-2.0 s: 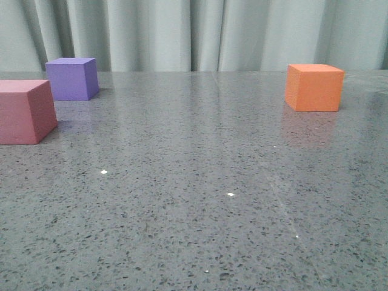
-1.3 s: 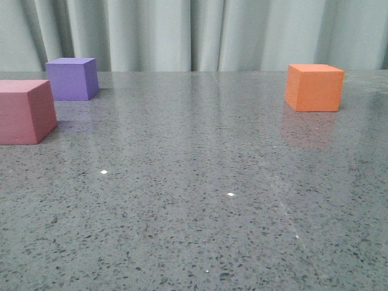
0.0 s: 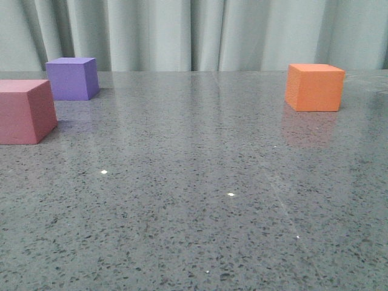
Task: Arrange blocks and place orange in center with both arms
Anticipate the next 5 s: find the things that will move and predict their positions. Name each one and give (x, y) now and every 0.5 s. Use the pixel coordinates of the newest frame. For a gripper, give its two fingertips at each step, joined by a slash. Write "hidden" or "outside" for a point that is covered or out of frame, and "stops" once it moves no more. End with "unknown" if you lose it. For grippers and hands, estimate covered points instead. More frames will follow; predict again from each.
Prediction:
orange block: (315, 87) (315, 87) (315, 87) (315, 87) (315, 87) (315, 87) (315, 87) (315, 87) (316, 87) (287, 77) (216, 53)
robot's right gripper: outside outside outside outside outside (301, 35)/(339, 45) (300, 52)/(338, 60) (291, 76)/(327, 84) (292, 80)/(324, 88) (278, 67)/(309, 75) (193, 45)/(227, 56)

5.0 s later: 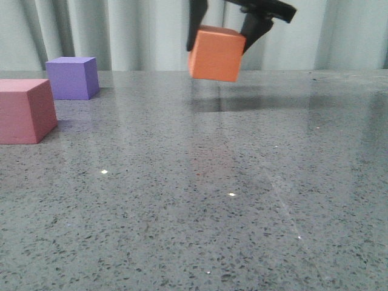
orange block: (216, 53) (216, 75) (216, 82) (213, 81) (211, 82) (209, 86) stops
robot's right gripper: (193, 45)/(227, 56) (193, 67)/(228, 76) (194, 75)/(228, 82) (192, 69)/(226, 77) (188, 68)/(227, 77) (191, 45)/(231, 56) outside outside outside/(342, 1) outside outside

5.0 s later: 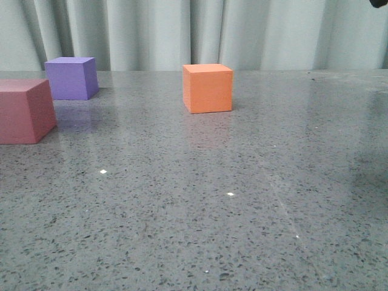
orange block: (208, 88) (208, 88) (208, 88) (208, 88) (208, 88) (208, 88) (209, 78) (195, 32) (120, 1) hidden (28, 41)
robot's left gripper: outside outside outside (189, 39)/(210, 44) (190, 60)/(210, 67) (191, 73)/(208, 79) (194, 70)/(205, 73) (190, 14)/(204, 11) outside outside (3, 40)/(33, 39)

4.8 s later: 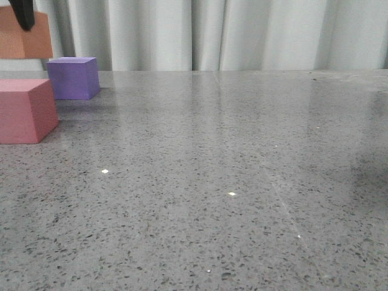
orange block: (22, 33) (36, 52) (43, 61) (48, 72) (50, 83) (51, 87) (52, 90) stops
robot's left gripper: outside/(25, 24) (15, 43)/(43, 41) (26, 57)/(53, 54) (30, 68)/(57, 65) (30, 77)/(62, 74) (23, 76)/(68, 71) outside outside outside outside outside

